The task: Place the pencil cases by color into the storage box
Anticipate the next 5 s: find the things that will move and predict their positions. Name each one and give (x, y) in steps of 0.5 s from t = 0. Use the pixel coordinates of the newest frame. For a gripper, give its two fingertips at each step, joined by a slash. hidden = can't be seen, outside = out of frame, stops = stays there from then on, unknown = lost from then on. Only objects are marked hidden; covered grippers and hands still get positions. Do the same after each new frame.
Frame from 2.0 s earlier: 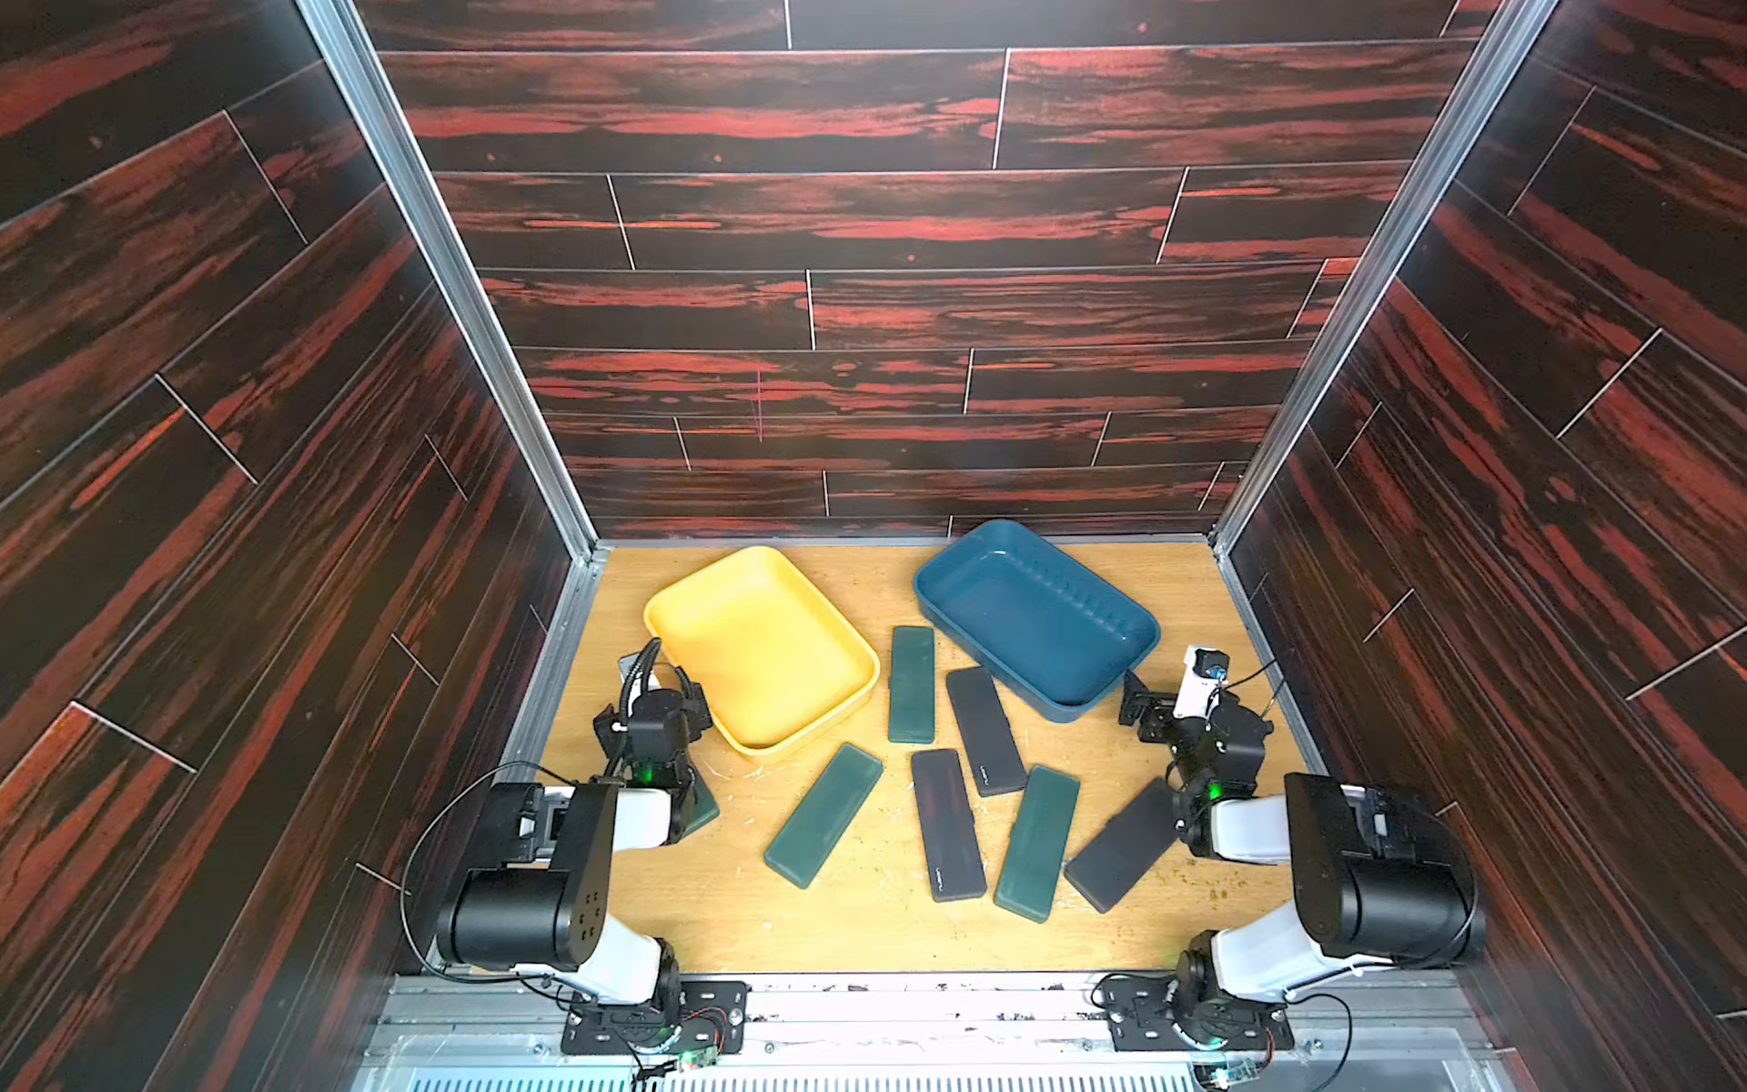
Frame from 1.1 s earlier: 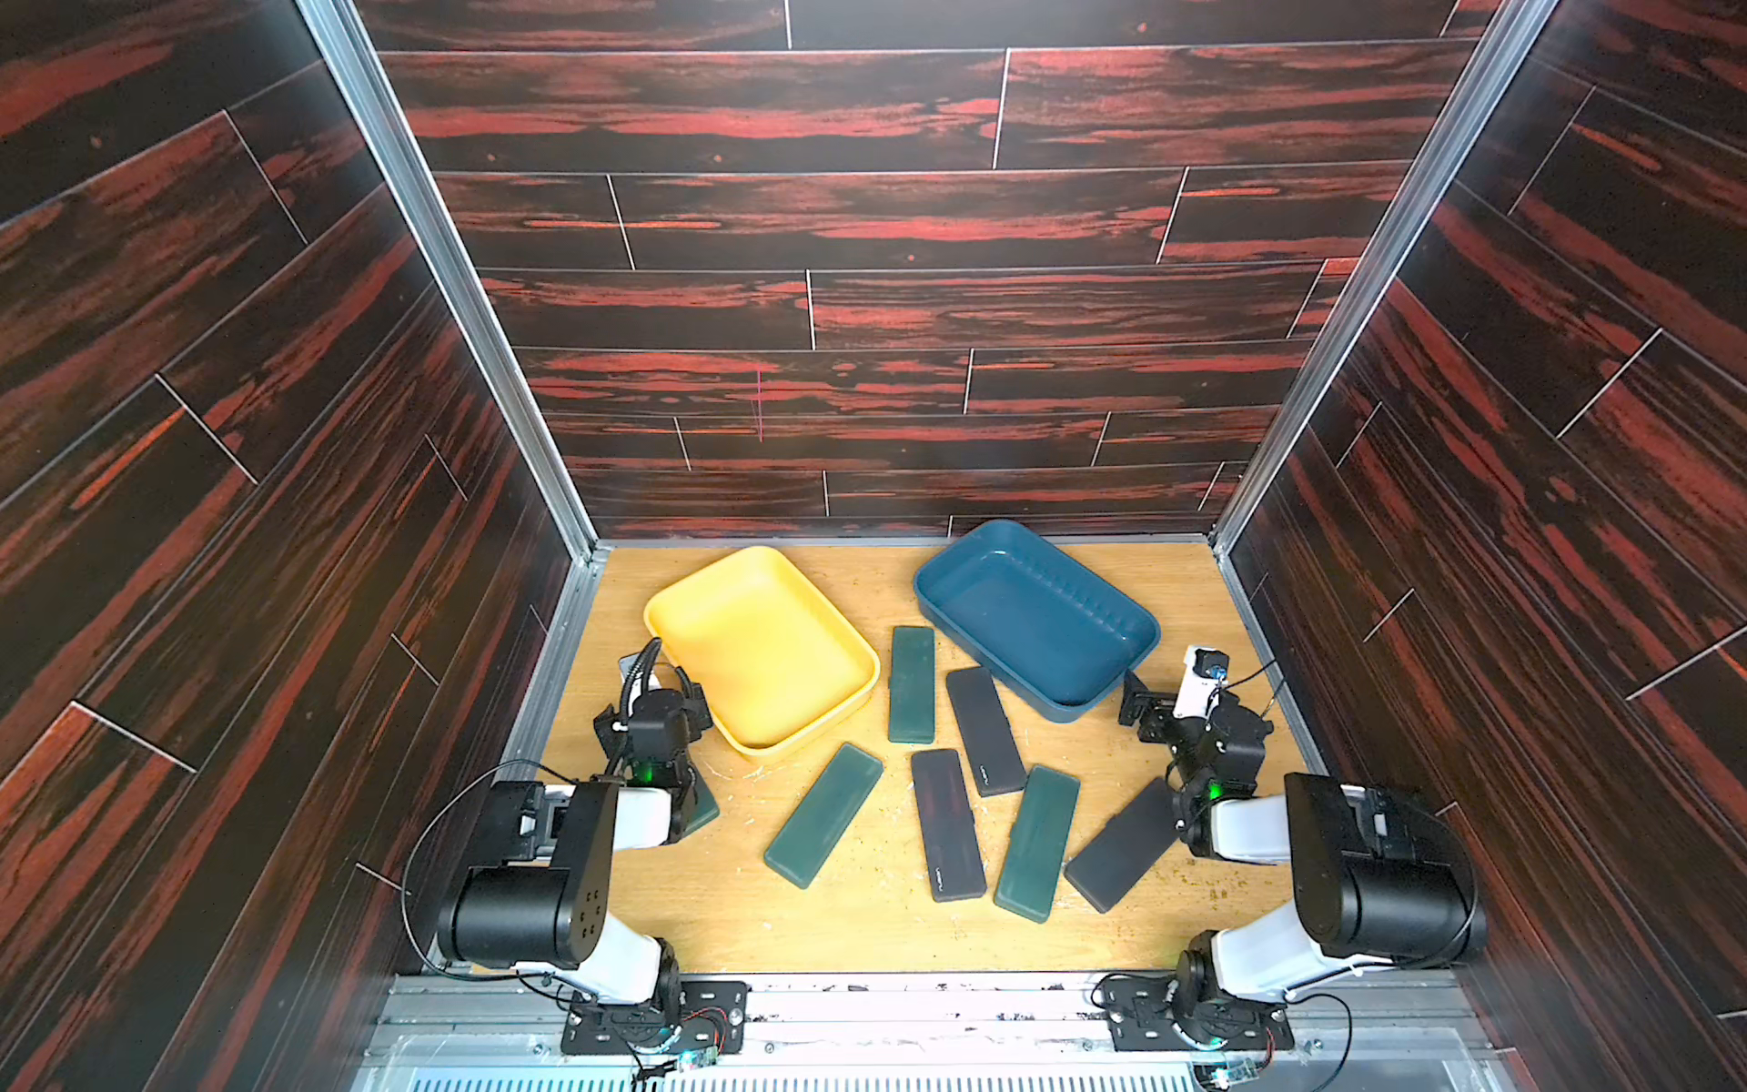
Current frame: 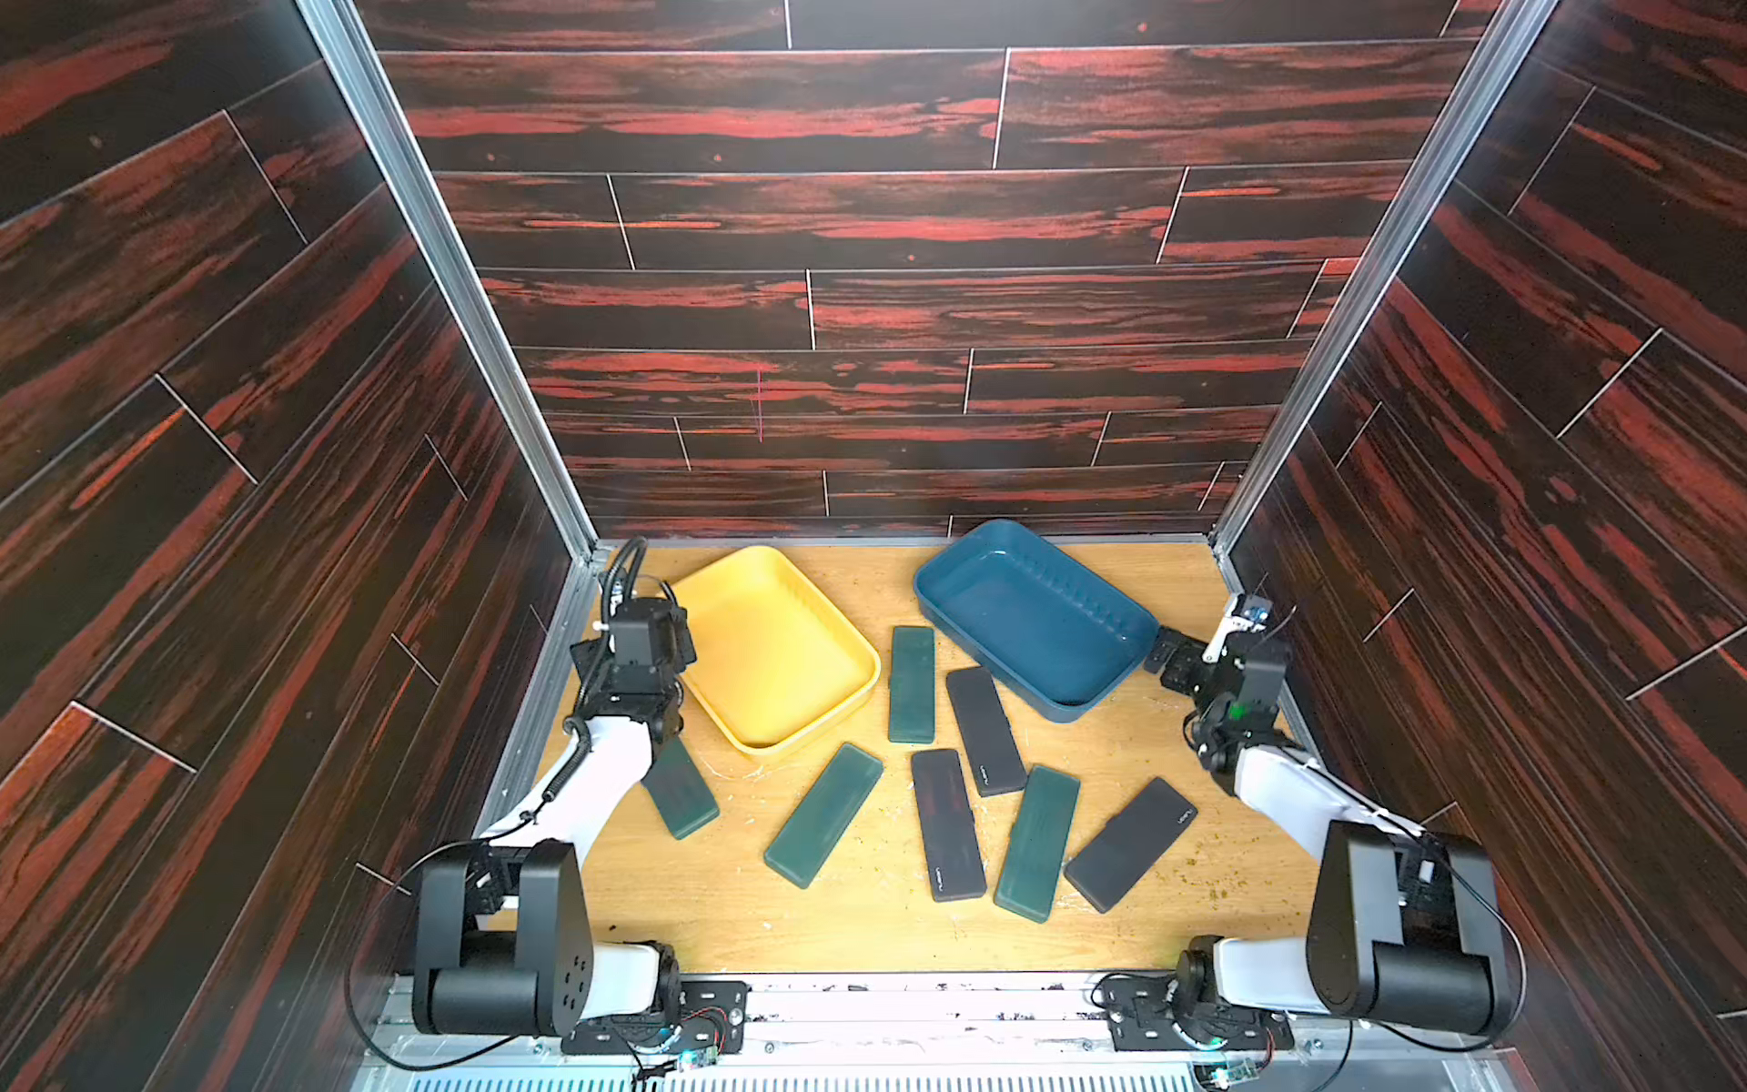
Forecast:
robot's left gripper: (592, 645)/(660, 624) (626, 664)/(696, 638) (733, 704)/(803, 699) (804, 732)/(871, 747) (831, 738)/(896, 760) (839, 749)/(902, 776) stops
robot's right gripper: (1161, 629)/(1226, 653) (1026, 631)/(1090, 639) (966, 731)/(1031, 731) (985, 755)/(1049, 769) (1003, 777)/(1066, 804) (1011, 787)/(1069, 825) (1004, 804)/(1062, 847) (1010, 823)/(1076, 855) (1009, 818)/(1074, 836) (1009, 830)/(1066, 846) (1010, 830)/(1060, 844)

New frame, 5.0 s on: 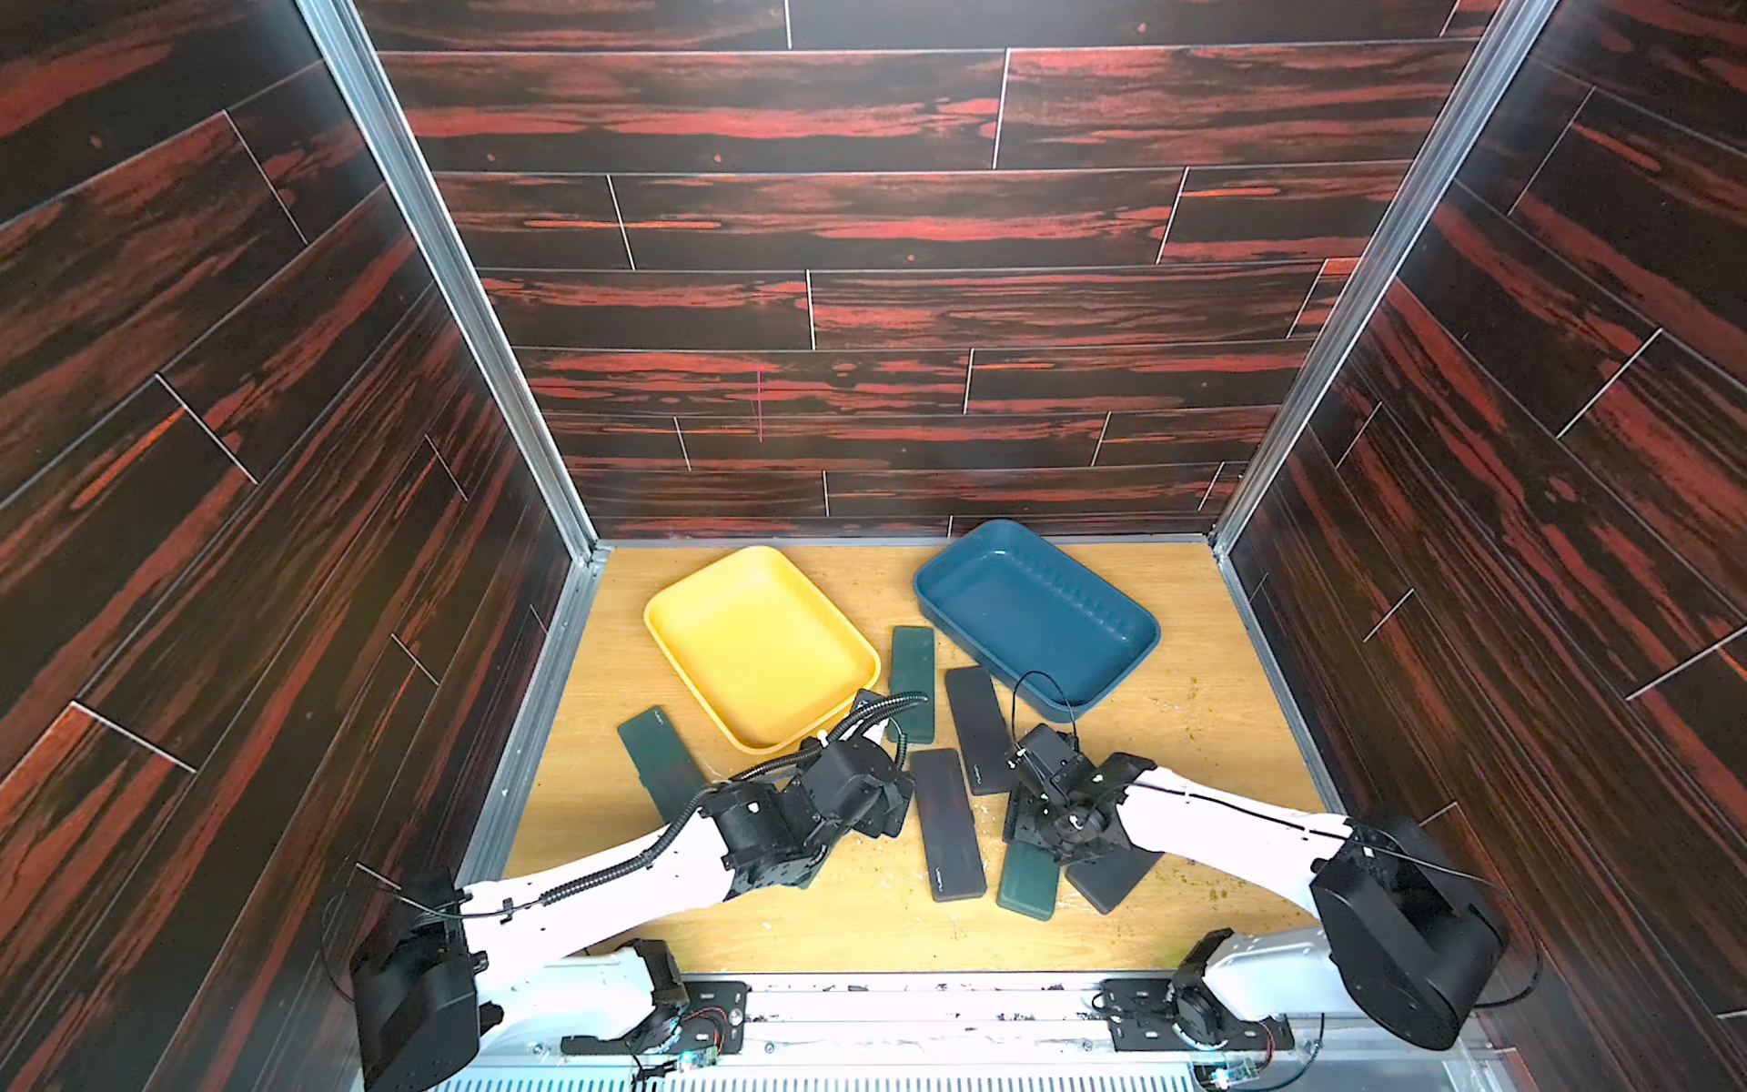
green pencil case: (1035, 841) (1029, 816) (999, 713) (997, 590) (995, 564) (987, 572) (986, 583) stops
robot's left gripper: (842, 752)/(906, 779) (837, 743)/(902, 769) (823, 718)/(892, 739) (812, 705)/(883, 720) (837, 690)/(903, 707) (842, 684)/(907, 698) (839, 695)/(904, 705) (837, 695)/(901, 705) (825, 699)/(890, 707) (792, 721)/(861, 728) (768, 777)/(836, 786)
robot's right gripper: (1010, 829)/(1059, 843) (1000, 806)/(1050, 819) (968, 701)/(1015, 715) (982, 569)/(1019, 592) (980, 546)/(1011, 572) (973, 549)/(1002, 578) (975, 570)/(1004, 598) (975, 580)/(1003, 608) (966, 554)/(1004, 590) (978, 563)/(1028, 590) (940, 639)/(995, 645)

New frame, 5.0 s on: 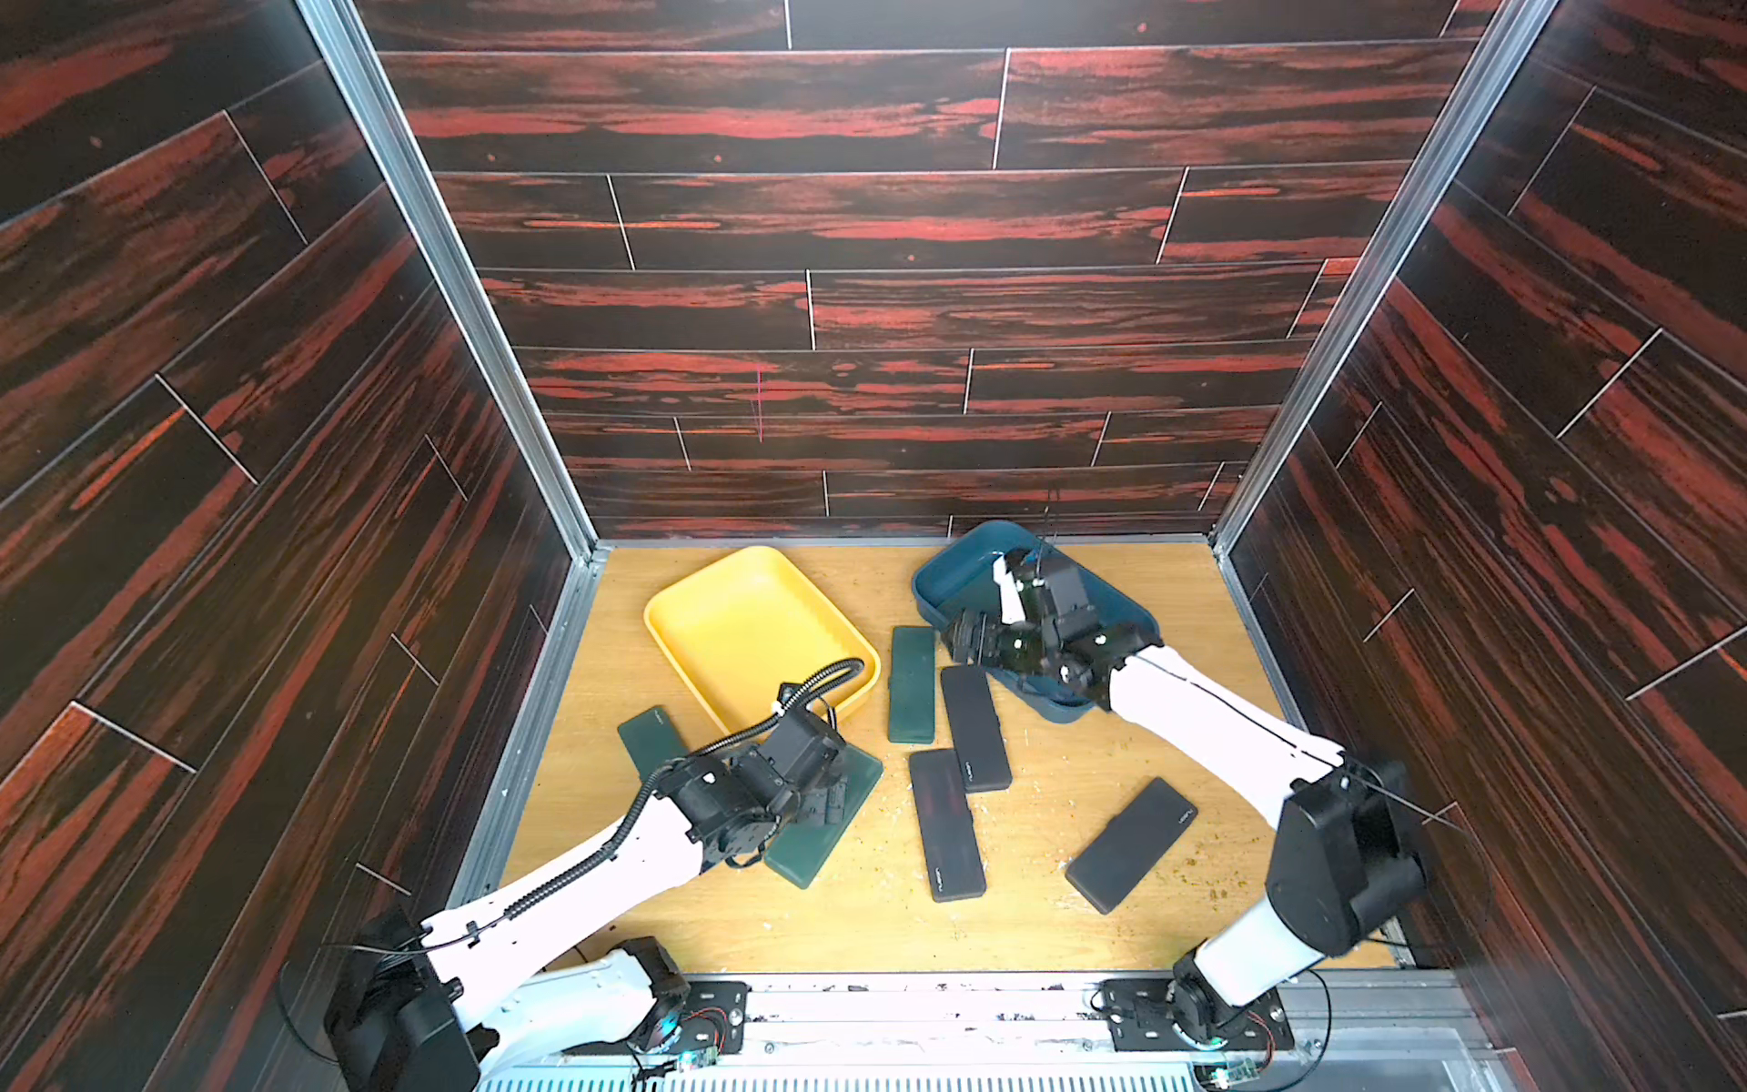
green pencil case: (824, 814) (824, 814) (825, 814) (826, 814) (830, 812) (838, 791) (854, 752) (881, 663) (915, 619) (943, 610) (964, 601)
robot's left gripper: (768, 773)/(836, 782) (777, 801)/(843, 815) (791, 802)/(852, 822) (803, 803)/(862, 823) (810, 803)/(865, 821) (817, 786)/(864, 800) (832, 749)/(881, 762) (864, 657)/(911, 663) (902, 615)/(938, 622) (936, 610)/(964, 620) (962, 591)/(983, 606)
robot's right gripper: (944, 633)/(999, 641) (920, 684)/(974, 678) (925, 691)/(979, 682) (933, 688)/(986, 678) (954, 690)/(1010, 681) (967, 690)/(1023, 684) (977, 683)/(1034, 679) (996, 647)/(1041, 647) (1001, 610)/(1024, 591) (1004, 585)/(1008, 556) (999, 572)/(1002, 543)

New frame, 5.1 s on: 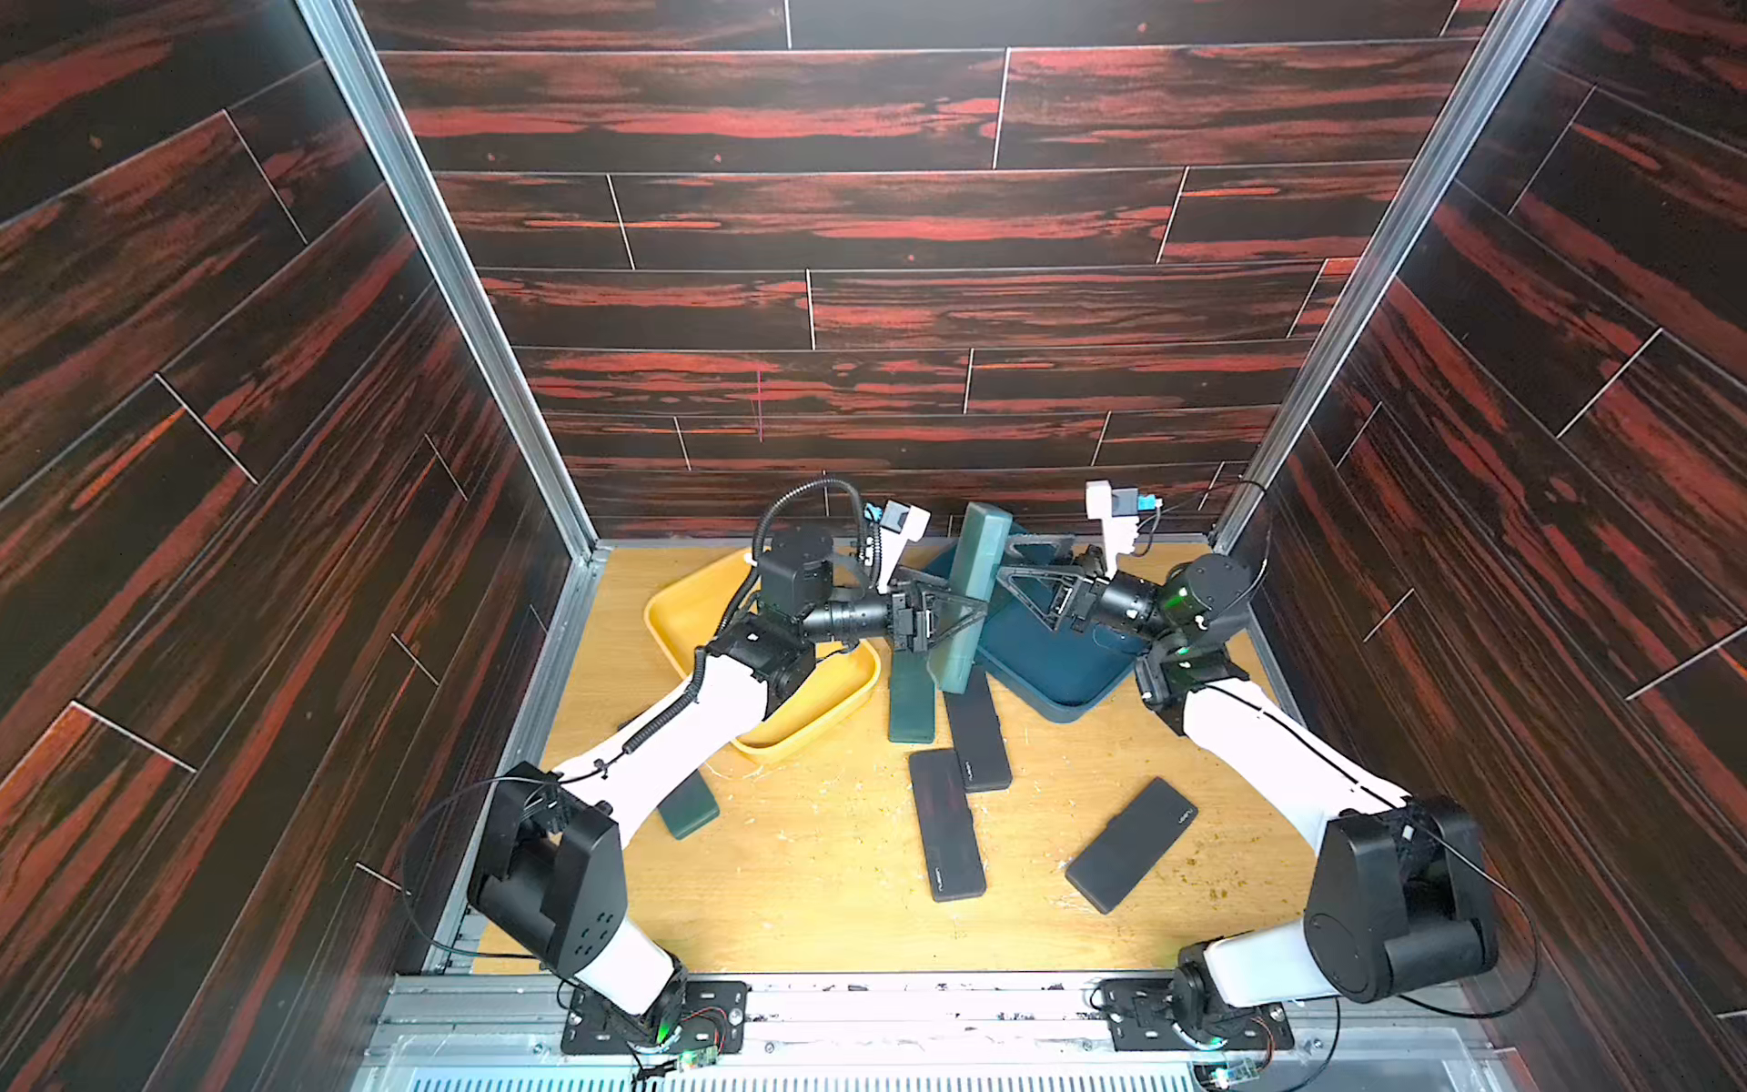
green pencil case: (969, 598) (983, 606) (992, 606) (992, 608) (991, 610) (1028, 571) (1058, 595) (1053, 613) (1051, 623) stops
robot's left gripper: (966, 592)/(987, 609) (978, 599)/(996, 621) (991, 598)/(1007, 620) (993, 597)/(1009, 623) (941, 601)/(976, 637) (861, 642)/(913, 656) (863, 698)/(918, 711) (864, 703)/(921, 720) (864, 704)/(921, 721) (865, 689)/(922, 704) (860, 686)/(917, 700)
robot's right gripper: (999, 572)/(1002, 543) (998, 572)/(996, 542) (998, 572)/(994, 543) (998, 568)/(993, 547) (983, 574)/(990, 562) (1027, 521)/(1062, 533) (1066, 543)/(1102, 570) (1063, 567)/(1095, 596) (1056, 588)/(1087, 616) (1046, 593)/(1076, 621) (1043, 601)/(1078, 634)

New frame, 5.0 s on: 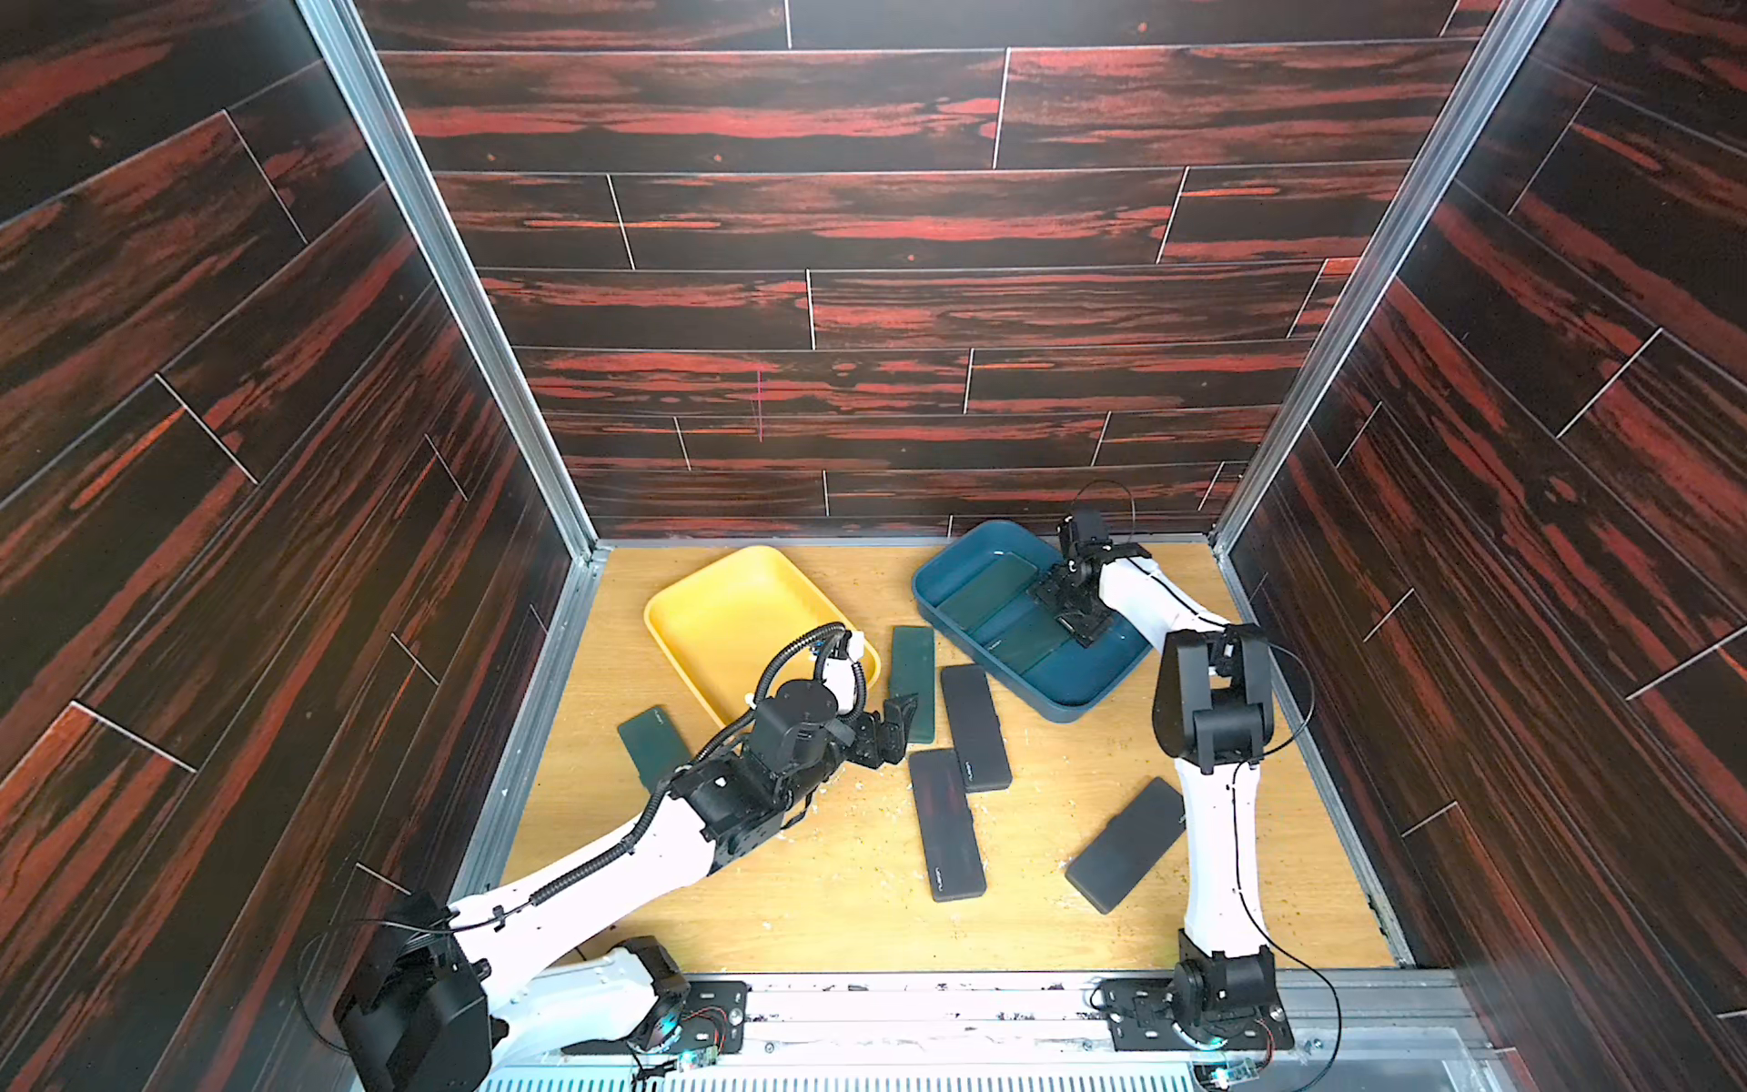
robot's left gripper: (859, 686)/(917, 700) (851, 687)/(909, 701) (824, 688)/(885, 699) (807, 683)/(871, 692) (780, 699)/(845, 702) (767, 712)/(832, 713) stops
robot's right gripper: (1042, 600)/(1078, 634) (1043, 602)/(1090, 632) (968, 586)/(1019, 590) (923, 611)/(962, 595) (889, 675)/(931, 662) (892, 685)/(939, 678) (887, 673)/(936, 673) (889, 686)/(937, 686) stops

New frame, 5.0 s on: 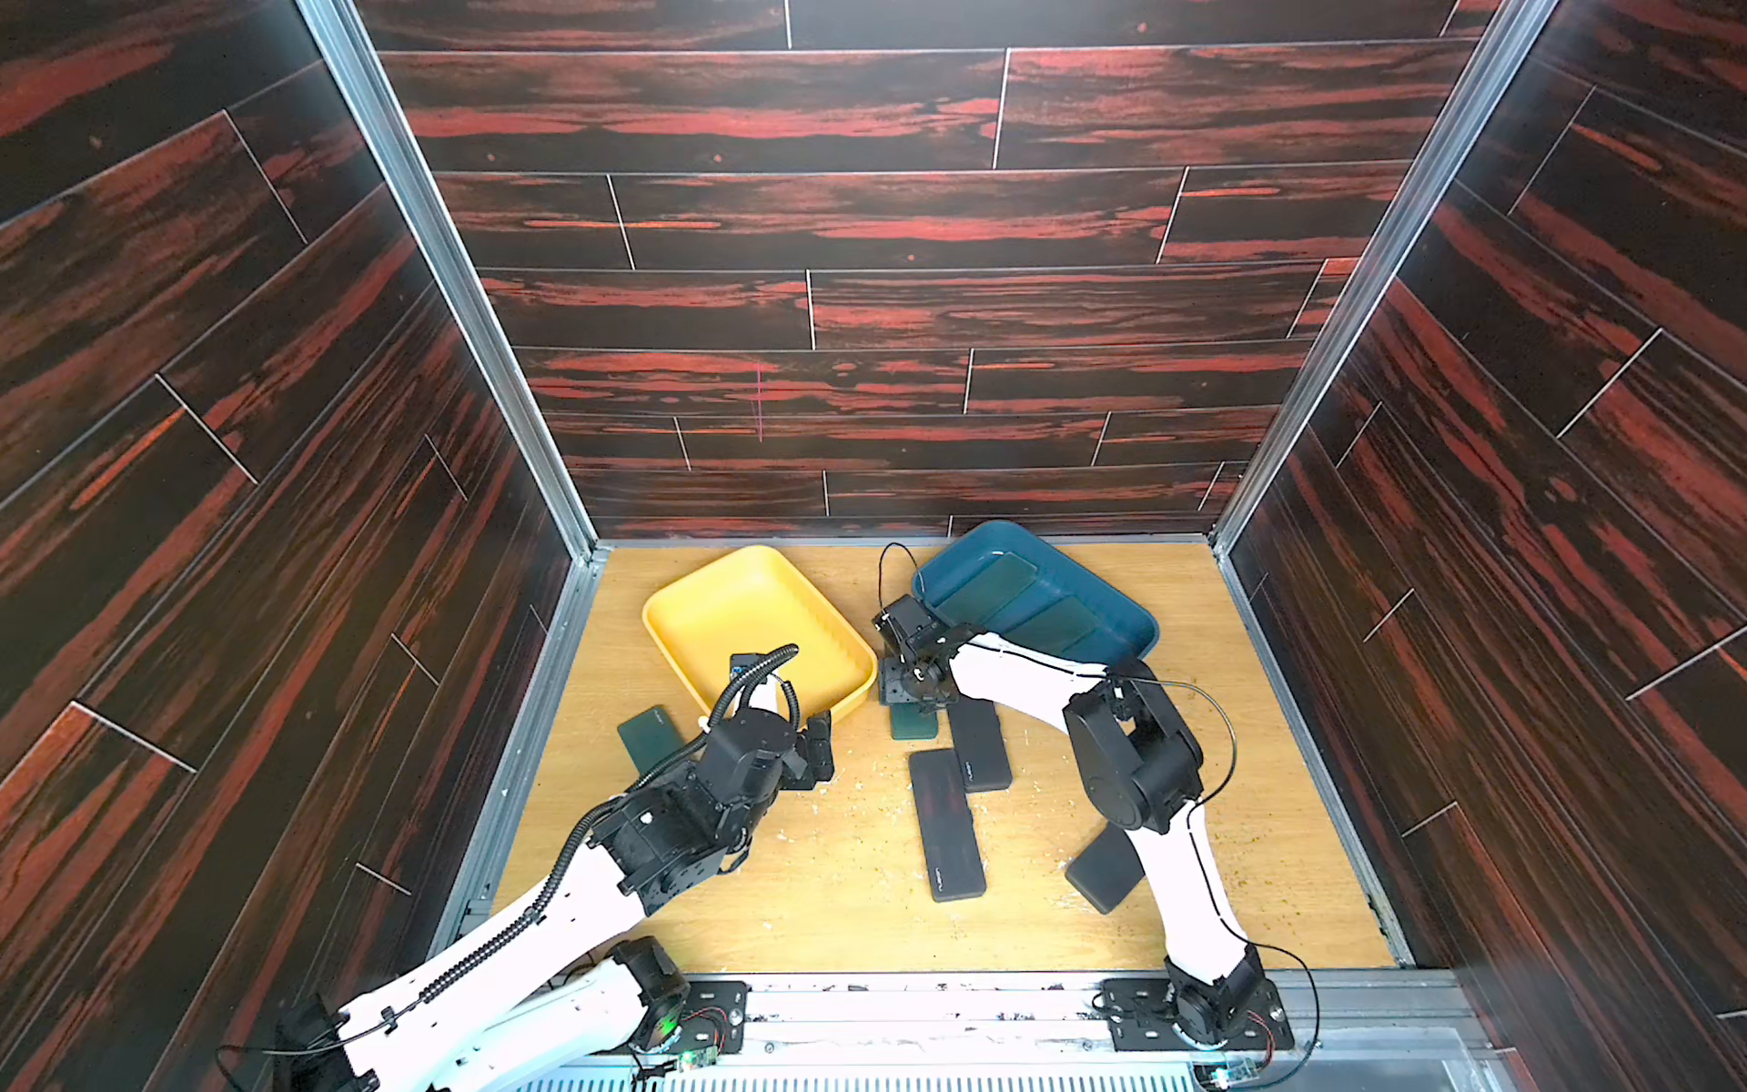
green pencil case: (912, 680) (917, 674) (909, 642) (976, 605) (1047, 620) (1067, 636) (1075, 656) stops
robot's left gripper: (764, 718)/(829, 717) (764, 718)/(829, 717) (768, 713)/(833, 714) (784, 700)/(849, 705) (815, 695)/(877, 704) (827, 696)/(888, 707) (824, 701)/(884, 712) (818, 701)/(878, 710) (804, 691)/(868, 696) (717, 683)/(786, 669) (646, 750)/(711, 719)
robot's right gripper: (888, 688)/(930, 687) (892, 683)/(935, 682) (886, 649)/(929, 648) (946, 605)/(988, 614) (1028, 604)/(1067, 625) (1049, 620)/(1086, 645) (1063, 649)/(1099, 676) (1060, 650)/(1096, 676) (1047, 646)/(1096, 676) (1039, 617)/(1097, 643) (926, 613)/(986, 607)

